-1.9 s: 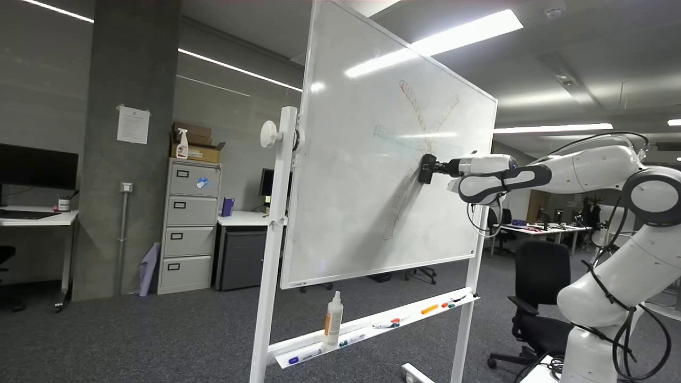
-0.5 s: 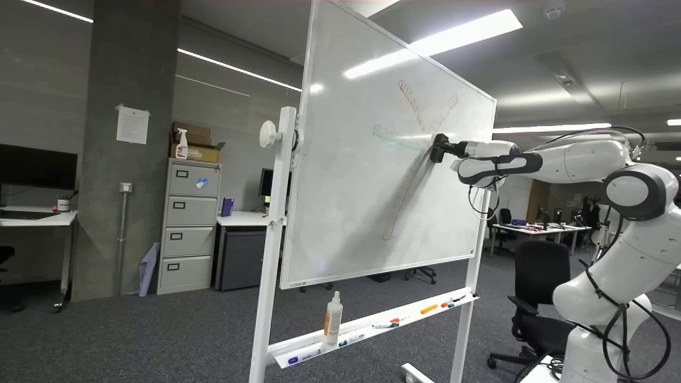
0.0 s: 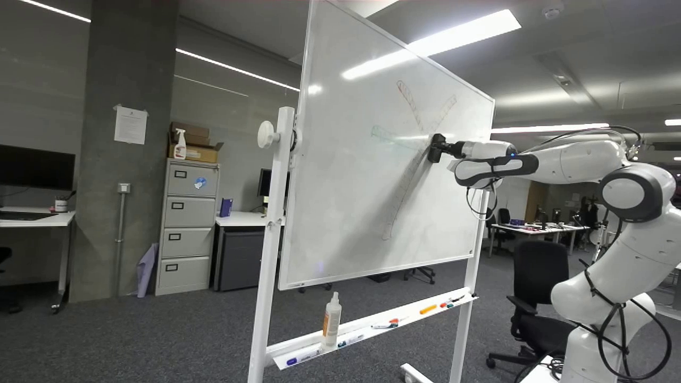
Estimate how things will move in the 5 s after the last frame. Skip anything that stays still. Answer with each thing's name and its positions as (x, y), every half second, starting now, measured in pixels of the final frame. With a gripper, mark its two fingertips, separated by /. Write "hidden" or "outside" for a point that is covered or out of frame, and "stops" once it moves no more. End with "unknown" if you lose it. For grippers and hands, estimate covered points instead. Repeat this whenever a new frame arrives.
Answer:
black whiteboard eraser: (436, 148) (429, 150) (425, 151) (431, 154) (442, 167) (449, 174) (448, 173) (442, 164) (439, 157) (442, 152) (444, 148)
gripper: (440, 149)/(432, 145) (428, 152)/(420, 148) (428, 152)/(421, 148) (432, 155)/(425, 150) (447, 170)/(440, 165) (453, 176)/(446, 171) (452, 174)/(445, 170) (445, 166)/(438, 162) (440, 154)/(433, 151) (440, 149)/(434, 146) (447, 149)/(441, 146)

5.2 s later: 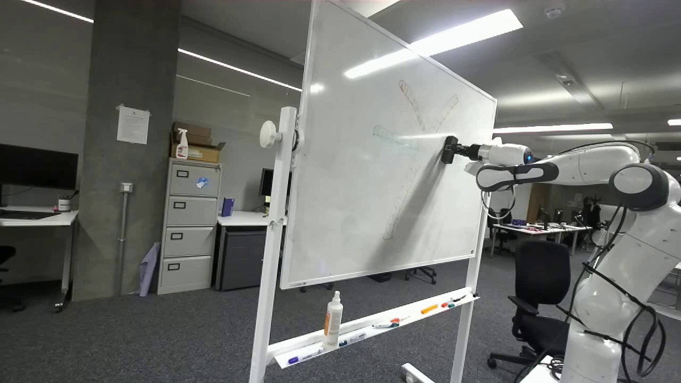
black whiteboard eraser: (449, 150) (457, 151) (463, 152) (467, 155) (464, 154) (453, 149) (437, 146) (434, 144) stops
gripper: (453, 150)/(446, 147) (461, 151)/(454, 148) (467, 153)/(460, 149) (471, 156)/(464, 152) (468, 155)/(461, 152) (456, 149)/(450, 146) (438, 146)/(432, 142) stops

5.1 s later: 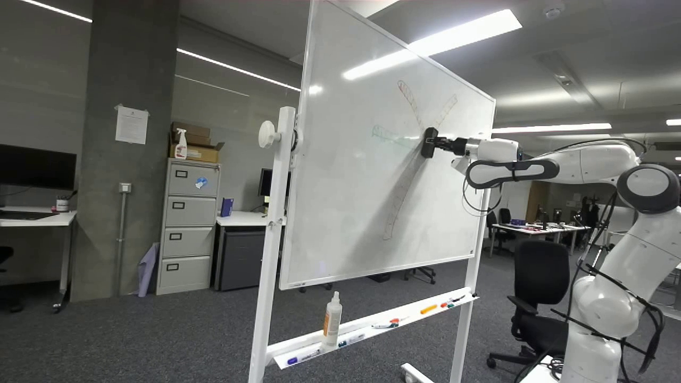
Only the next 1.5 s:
black whiteboard eraser: (429, 143) (426, 143) (420, 145) (413, 146)
gripper: (432, 144)/(426, 140) (428, 143)/(423, 141) (421, 145)/(415, 144) (412, 146)/(407, 146)

